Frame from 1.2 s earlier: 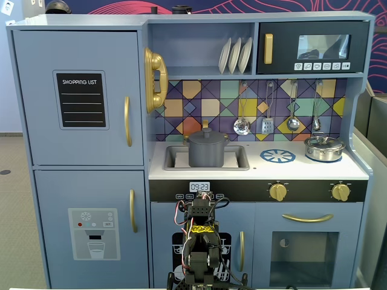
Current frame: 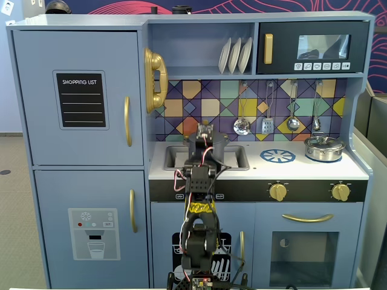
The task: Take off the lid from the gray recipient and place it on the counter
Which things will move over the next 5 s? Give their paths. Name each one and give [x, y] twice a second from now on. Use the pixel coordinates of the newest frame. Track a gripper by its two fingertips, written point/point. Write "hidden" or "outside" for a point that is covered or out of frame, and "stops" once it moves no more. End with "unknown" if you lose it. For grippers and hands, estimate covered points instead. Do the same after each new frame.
gray round lid: [207, 137] [207, 137] [207, 137] [207, 137] [220, 134] [233, 130] [255, 145] [270, 159] [271, 164] stops
black robot gripper: [201, 142]/[214, 142] [202, 139]/[214, 139] [202, 135]/[214, 135] [203, 132]/[213, 132] [216, 128]/[226, 129] [230, 124]/[238, 126] [252, 138]/[260, 140] [267, 153]/[275, 154] [267, 158]/[277, 160] [260, 153]/[272, 157] [238, 151]/[249, 153]

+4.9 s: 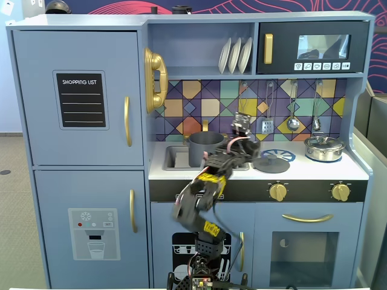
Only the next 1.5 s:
black robot gripper: [247, 143]/[259, 146] [198, 181]/[206, 181] [197, 198]/[204, 198] [197, 205]/[204, 205]

